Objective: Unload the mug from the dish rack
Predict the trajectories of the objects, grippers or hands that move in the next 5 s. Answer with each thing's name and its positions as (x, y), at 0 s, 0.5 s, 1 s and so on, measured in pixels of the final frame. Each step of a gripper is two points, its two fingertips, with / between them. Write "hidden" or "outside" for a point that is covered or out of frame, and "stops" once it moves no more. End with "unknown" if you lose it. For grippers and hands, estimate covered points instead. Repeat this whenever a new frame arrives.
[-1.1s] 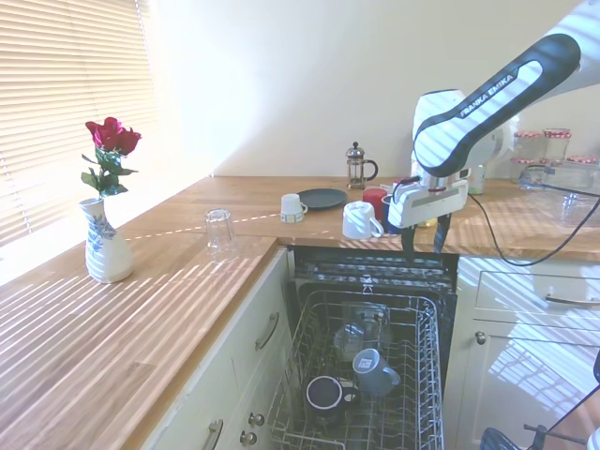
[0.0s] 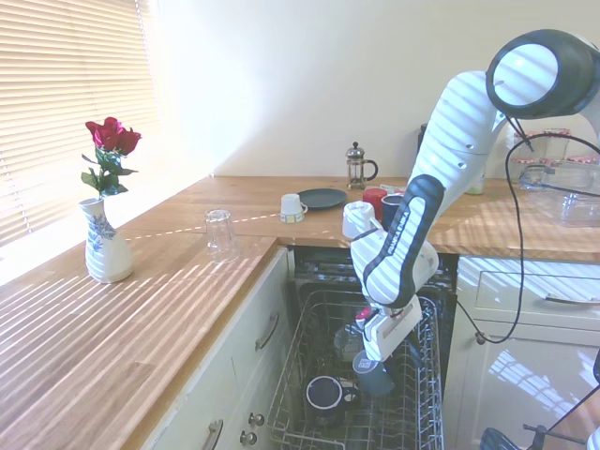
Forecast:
light blue mug: (375, 372) (375, 372) (375, 372) (374, 372) (371, 373) (371, 363) (370, 342) (376, 291) (398, 246) (414, 229) (425, 219)
gripper: (418, 365)/(403, 385) (409, 370)/(396, 392) (404, 369)/(394, 392) (397, 385)/(391, 399) (393, 384)/(391, 389) (391, 366)/(391, 367) (390, 341)/(390, 341) (389, 296)/(388, 297) (419, 249)/(418, 250) (435, 233)/(434, 233) (447, 225)/(446, 226)

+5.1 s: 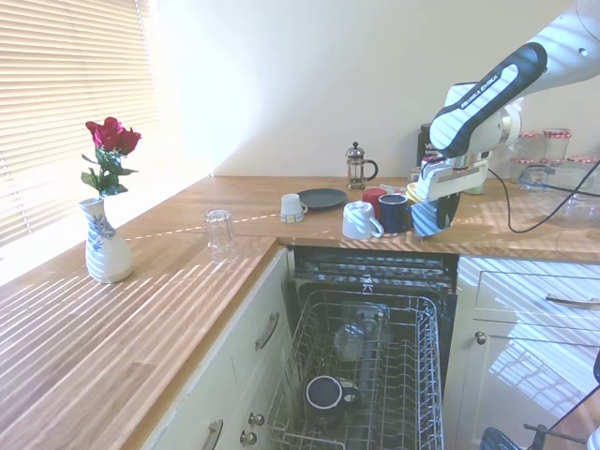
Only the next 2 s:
light blue mug: (427, 217) (422, 219) (412, 222) stops
gripper: (445, 226)/(444, 227) (438, 232)/(437, 232) (427, 240)/(426, 240) (427, 239)/(424, 241) (446, 241)/(434, 245)

